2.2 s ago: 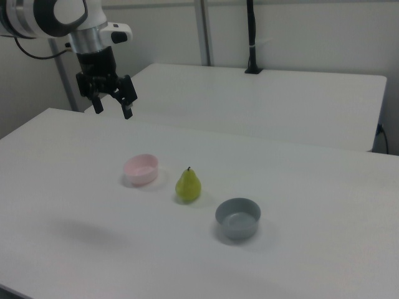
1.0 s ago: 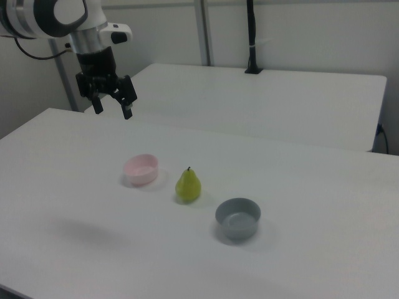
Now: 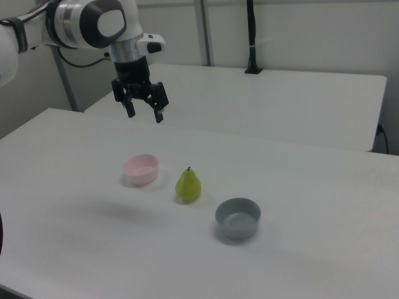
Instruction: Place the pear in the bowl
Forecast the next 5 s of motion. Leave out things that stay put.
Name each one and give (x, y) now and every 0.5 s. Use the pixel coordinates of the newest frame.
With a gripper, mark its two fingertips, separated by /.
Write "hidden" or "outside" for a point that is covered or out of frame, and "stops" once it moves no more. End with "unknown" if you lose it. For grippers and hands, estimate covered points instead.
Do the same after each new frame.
green pear: (188, 186) (188, 186) (188, 186) (188, 186) (188, 186) (188, 183) (187, 181) (182, 173) (161, 146) (140, 120) (137, 124)
gripper: (160, 121)/(134, 117) (172, 124)/(147, 119) (184, 136)/(159, 133) (195, 168)/(171, 165) (198, 184)/(175, 180) (199, 189)/(176, 186) (198, 190)/(179, 187) (197, 178)/(178, 175) (186, 138)/(166, 136) (152, 126)/(132, 125) (128, 125)/(108, 124)

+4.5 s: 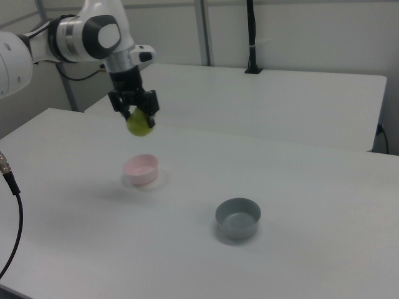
green pear: (140, 120) (137, 124) (134, 127) (132, 132) (135, 144) (137, 156) (140, 162) (143, 164) stops
gripper: (152, 126)/(133, 125) (128, 125)/(108, 124) (137, 124)/(119, 122) (145, 140)/(127, 139) (147, 158)/(129, 158) (149, 162)/(131, 162) (150, 163)/(131, 163) (151, 162)/(129, 161) (149, 146)/(127, 146) (149, 123)/(125, 122) (147, 112)/(121, 109)

